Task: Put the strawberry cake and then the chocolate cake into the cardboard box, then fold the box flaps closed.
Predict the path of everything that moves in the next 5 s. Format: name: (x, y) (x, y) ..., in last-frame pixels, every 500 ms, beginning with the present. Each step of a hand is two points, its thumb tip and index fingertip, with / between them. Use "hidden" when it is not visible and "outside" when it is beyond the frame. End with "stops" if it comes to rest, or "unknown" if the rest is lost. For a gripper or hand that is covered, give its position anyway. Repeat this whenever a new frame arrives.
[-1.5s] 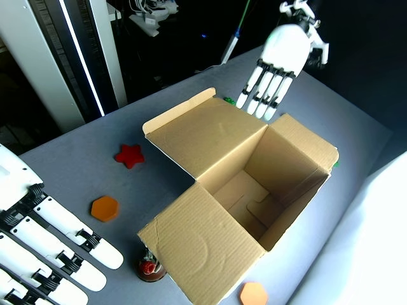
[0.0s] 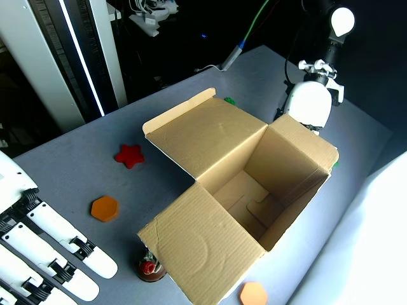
strawberry cake: hidden hidden hidden hidden hidden hidden (290, 115) (305, 104) (310, 102) (307, 104) (266, 130)
right robot hand: (275, 122)/(286, 142) (277, 127)/(285, 147) (279, 132)/(284, 152) (286, 135)/(291, 154) (286, 135)/(291, 150) (286, 123)/(291, 138) (293, 107)/(299, 127) (308, 94)/(312, 119) (315, 91)/(315, 118) (314, 91)/(311, 123) (271, 118)/(268, 150)

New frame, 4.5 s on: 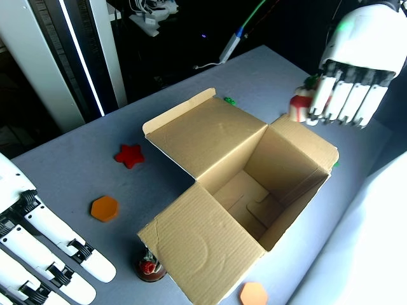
strawberry cake: (307, 104) (266, 130) (251, 156) (236, 182) (225, 203) stops
chocolate cake: (151, 266) (151, 266) (151, 266) (151, 266) (151, 266) (151, 266) hidden hidden hidden hidden (104, 297)
left robot hand: (41, 234)/(113, 278) (41, 234)/(111, 279) (54, 235)/(116, 288) (67, 236)/(120, 298) (91, 239)/(135, 304) (145, 247)/(180, 304) (149, 248)/(181, 301) (153, 249)/(183, 298) (156, 250)/(179, 290) (140, 260)/(149, 286) (113, 278)/(113, 302)
right robot hand: (314, 91)/(311, 123) (271, 118)/(268, 150) (276, 121)/(268, 161) (281, 124)/(269, 171) (289, 121)/(281, 172) (302, 96)/(321, 139) (285, 96)/(304, 135) (269, 95)/(287, 130) (257, 97)/(276, 125) (259, 99)/(284, 124) (260, 99)/(284, 123)

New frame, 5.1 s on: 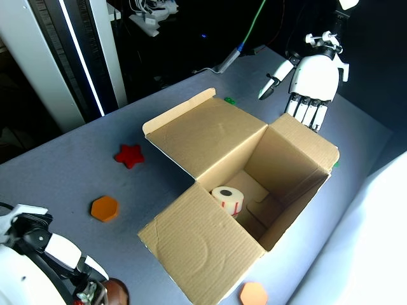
chocolate cake: (104, 297) (167, 241) hidden hidden hidden (237, 207) hidden (234, 227) stops
left robot hand: (108, 281)/(106, 304) (167, 224)/(192, 267) (201, 203)/(225, 229) (236, 182)/(257, 192) (241, 167)/(283, 166) (228, 156)/(305, 149) (207, 140)/(299, 183) (139, 218)/(138, 304) (107, 255)/(123, 304) (111, 235)/(129, 293) (140, 206)/(163, 268)
right robot hand: (260, 98)/(284, 123) (258, 102)/(283, 126) (258, 102)/(282, 126) (258, 103)/(281, 126) (261, 104)/(286, 127) (267, 105)/(293, 130) (280, 102)/(314, 129) (277, 98)/(312, 132) (272, 100)/(302, 141) (258, 108)/(276, 157) (254, 112)/(269, 160)

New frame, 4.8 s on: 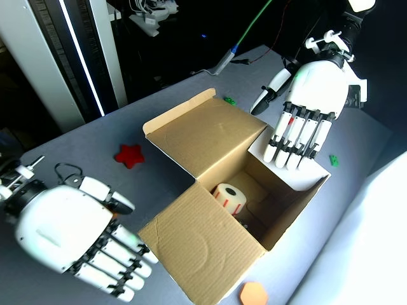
cardboard box: (235, 190) (235, 190) (242, 177) (242, 176) (243, 177) (242, 176) (243, 172) (252, 175) (261, 192) (258, 194) (258, 194)
left robot hand: (132, 210)/(156, 260) (153, 201)/(175, 281) (184, 156)/(226, 207) (197, 148)/(246, 190) (192, 151)/(244, 192) (174, 148)/(218, 207) (145, 157)/(177, 241) (139, 171)/(167, 265) (138, 174)/(165, 272) (137, 174)/(164, 271) (139, 172)/(165, 268)
right robot hand: (252, 114)/(266, 161) (257, 110)/(273, 159) (284, 99)/(312, 146) (274, 93)/(295, 135) (247, 89)/(257, 125) (229, 89)/(238, 118) (215, 83)/(224, 109) (222, 73)/(234, 110) (234, 95)/(244, 146) (241, 121)/(253, 176) (249, 109)/(265, 161)

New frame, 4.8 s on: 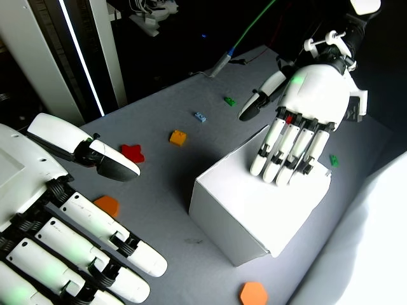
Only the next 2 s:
left robot hand: (137, 174)/(164, 270) (141, 168)/(166, 266) (138, 174)/(141, 243) (134, 173)/(127, 213) (133, 168)/(130, 198)
right robot hand: (240, 119)/(254, 174) (262, 93)/(280, 142) (252, 72)/(269, 104) (233, 61)/(244, 79) (226, 58)/(232, 71)

